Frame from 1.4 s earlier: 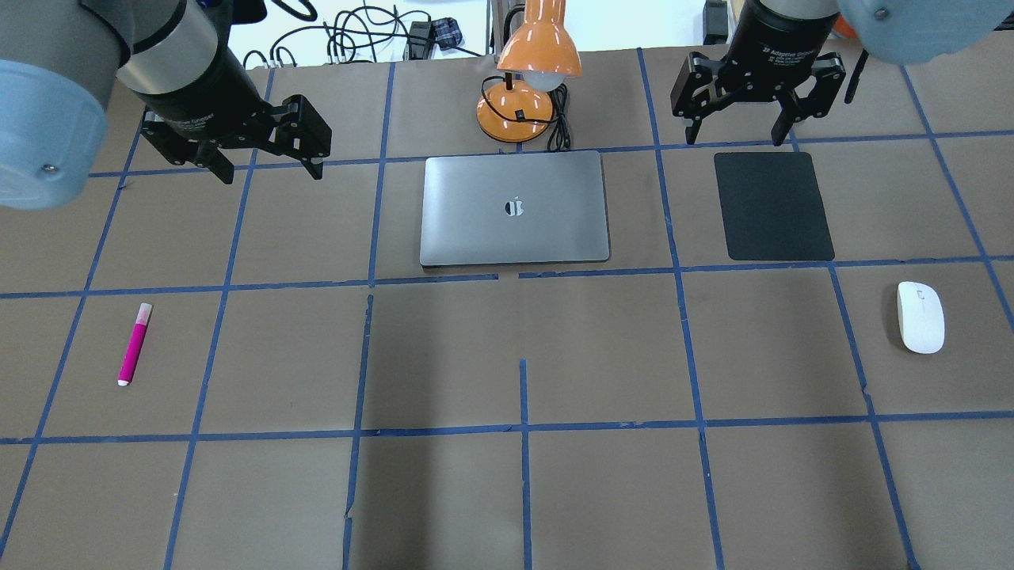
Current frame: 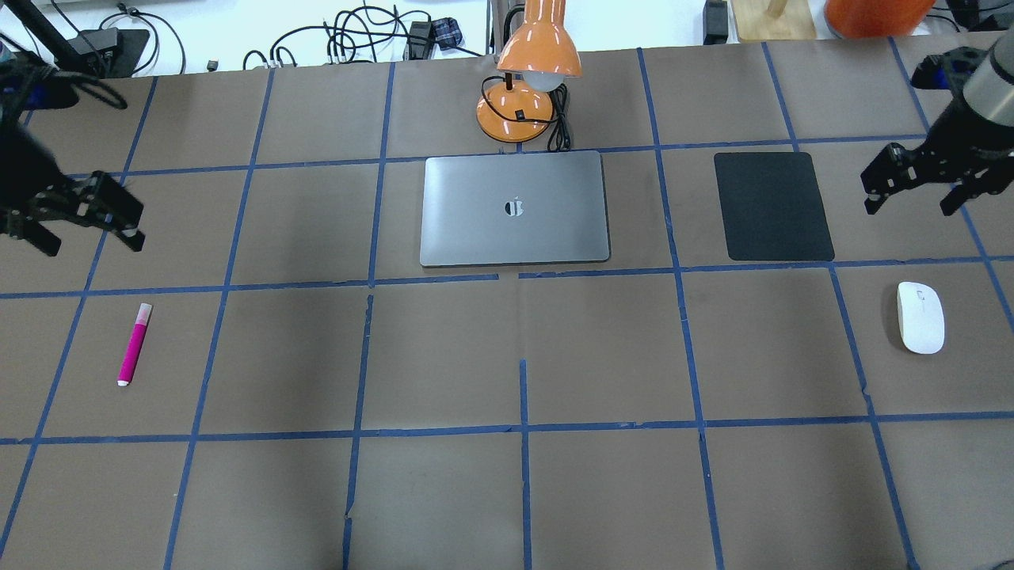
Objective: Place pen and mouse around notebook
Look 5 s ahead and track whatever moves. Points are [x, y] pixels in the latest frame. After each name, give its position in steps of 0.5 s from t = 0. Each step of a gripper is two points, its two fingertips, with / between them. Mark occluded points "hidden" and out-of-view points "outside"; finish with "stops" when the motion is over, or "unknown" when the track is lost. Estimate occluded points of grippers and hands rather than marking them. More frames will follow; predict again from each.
pink pen: [135, 344] [135, 344] [135, 344] [135, 344] [132, 344] [130, 333] [182, 298] [295, 275] [422, 302] [501, 317] [509, 331]
white computer mouse: [921, 317] [921, 317] [921, 317] [921, 317] [921, 317] [923, 301] [861, 216] [778, 174] [757, 181] [753, 187] [751, 187]
robot's left gripper: [64, 250]/[141, 246] [67, 308]/[128, 313] [101, 332]/[153, 335] [110, 344]/[155, 345] [132, 348]/[142, 348] [129, 340]/[139, 338] [181, 303]/[192, 298] [294, 284]/[303, 277] [424, 311]/[430, 302] [499, 325]/[501, 315] [518, 336]/[520, 327]
robot's right gripper: [869, 209]/[939, 210] [878, 278]/[942, 280] [889, 305]/[951, 309] [892, 317]/[954, 319] [897, 319]/[957, 320] [899, 304]/[939, 304] [852, 213]/[892, 209] [752, 172]/[788, 169] [737, 182]/[771, 180] [734, 190]/[784, 186] [745, 186]/[800, 181]

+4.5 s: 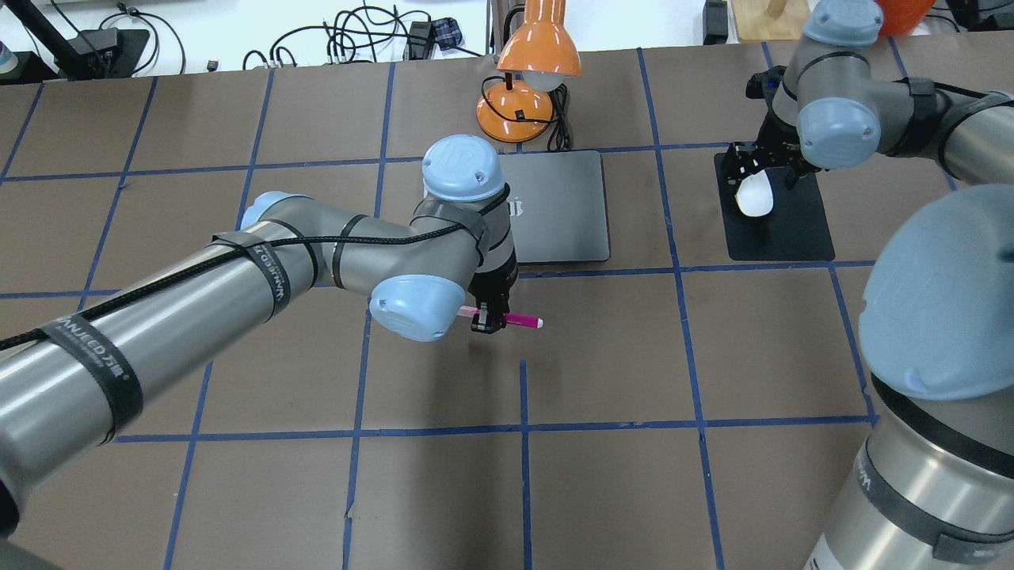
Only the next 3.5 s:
pink pen: [501, 317] [509, 331] [516, 344] stops
robot's left gripper: [499, 325]/[501, 315] [518, 336]/[520, 327] [516, 342]/[523, 309] [479, 299]/[516, 254] [372, 243]/[440, 219] [256, 221]/[333, 205] [222, 216]/[303, 204] [225, 208]/[306, 197]
robot's right gripper: [734, 190]/[784, 186] [745, 186]/[800, 181] [753, 168]/[816, 164] [722, 165]/[798, 163] [704, 169]/[786, 169] [694, 166]/[778, 167] [684, 140]/[766, 142] [682, 128]/[764, 130]

